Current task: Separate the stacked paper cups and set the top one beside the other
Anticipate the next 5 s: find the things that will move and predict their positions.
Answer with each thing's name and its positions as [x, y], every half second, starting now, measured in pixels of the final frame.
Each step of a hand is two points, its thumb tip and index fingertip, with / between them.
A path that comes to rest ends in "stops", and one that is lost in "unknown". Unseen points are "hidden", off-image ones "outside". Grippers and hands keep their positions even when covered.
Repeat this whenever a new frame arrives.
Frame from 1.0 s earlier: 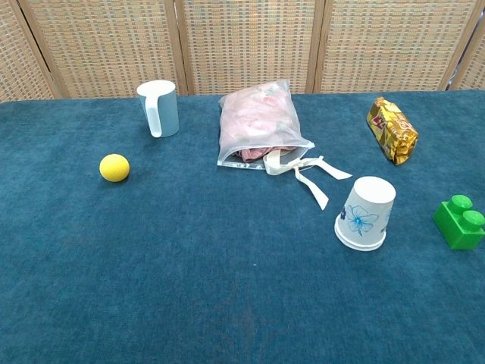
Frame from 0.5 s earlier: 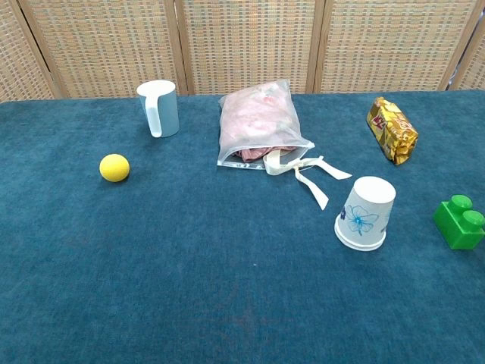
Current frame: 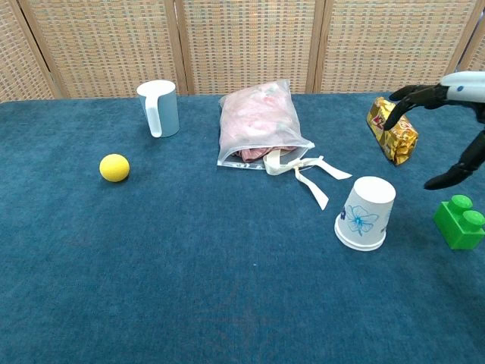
paper cup with blue flower: [365, 212] [365, 212] [365, 212] [364, 210] [361, 202] [359, 187] [364, 179] [365, 169] [342, 148] [313, 190] [307, 205]
paper cup with green flower: [365, 216] [365, 216] [365, 216] [363, 214] [360, 206] [357, 191] [362, 187] [363, 201] [364, 200] [361, 200] [360, 200]
five-fingered robot hand: [426, 186]/[386, 128] [390, 204]/[358, 153] [380, 207]/[355, 167] [376, 205]/[359, 175] [377, 197]/[357, 166] [376, 181]/[357, 149] [379, 175]/[360, 142] [380, 166]/[361, 132] [363, 140]/[341, 104] [326, 183]/[303, 149] [364, 162]/[322, 85]

